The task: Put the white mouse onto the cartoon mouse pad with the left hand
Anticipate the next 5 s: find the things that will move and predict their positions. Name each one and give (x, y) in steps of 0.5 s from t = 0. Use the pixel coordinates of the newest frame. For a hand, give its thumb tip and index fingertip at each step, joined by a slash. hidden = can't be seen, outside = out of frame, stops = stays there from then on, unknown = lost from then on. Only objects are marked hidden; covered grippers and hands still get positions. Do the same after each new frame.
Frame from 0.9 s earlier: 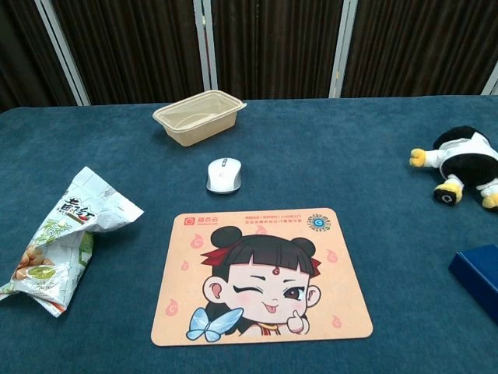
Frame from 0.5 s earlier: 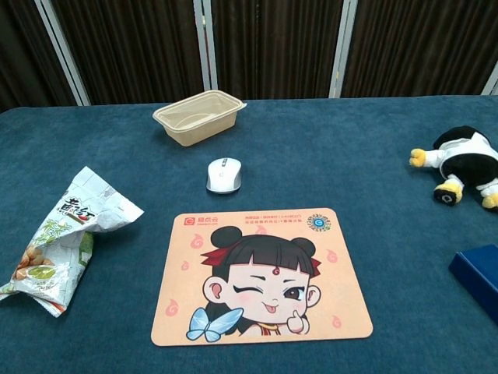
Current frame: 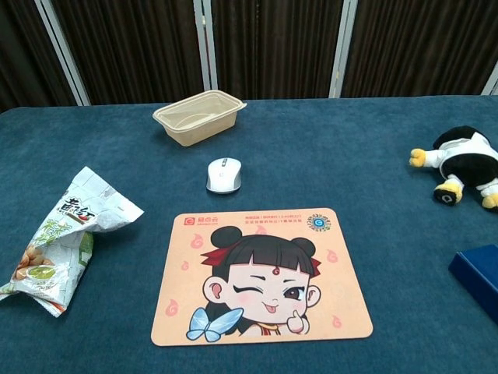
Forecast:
white computer mouse: (224, 175) (224, 175) (224, 175) (224, 175) (224, 175) (224, 175) (224, 175) (224, 175) (229, 176) (263, 184) (287, 212)
silver five-fingered robot hand: outside outside outside (132, 120)/(180, 87) (176, 149)/(222, 123) (198, 168)/(254, 144) (204, 174)/(258, 151) (203, 180)/(244, 163) (210, 181)/(249, 165) (241, 190)/(287, 174) (263, 217)/(312, 201)

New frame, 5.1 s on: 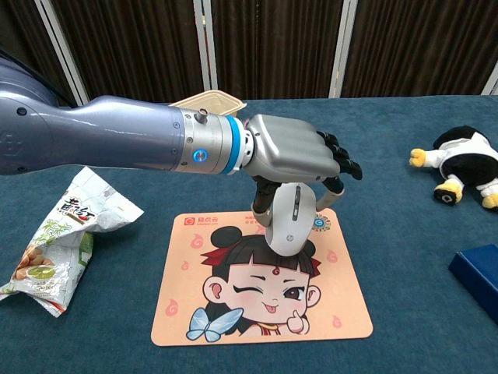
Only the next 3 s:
white computer mouse: (291, 218) (268, 249) (257, 247) stops
silver five-fingered robot hand: (267, 224)/(317, 207) (244, 252)/(294, 236) (233, 251)/(288, 230) (234, 229)/(297, 202) (201, 169)/(262, 128) (147, 119)/(207, 63) outside

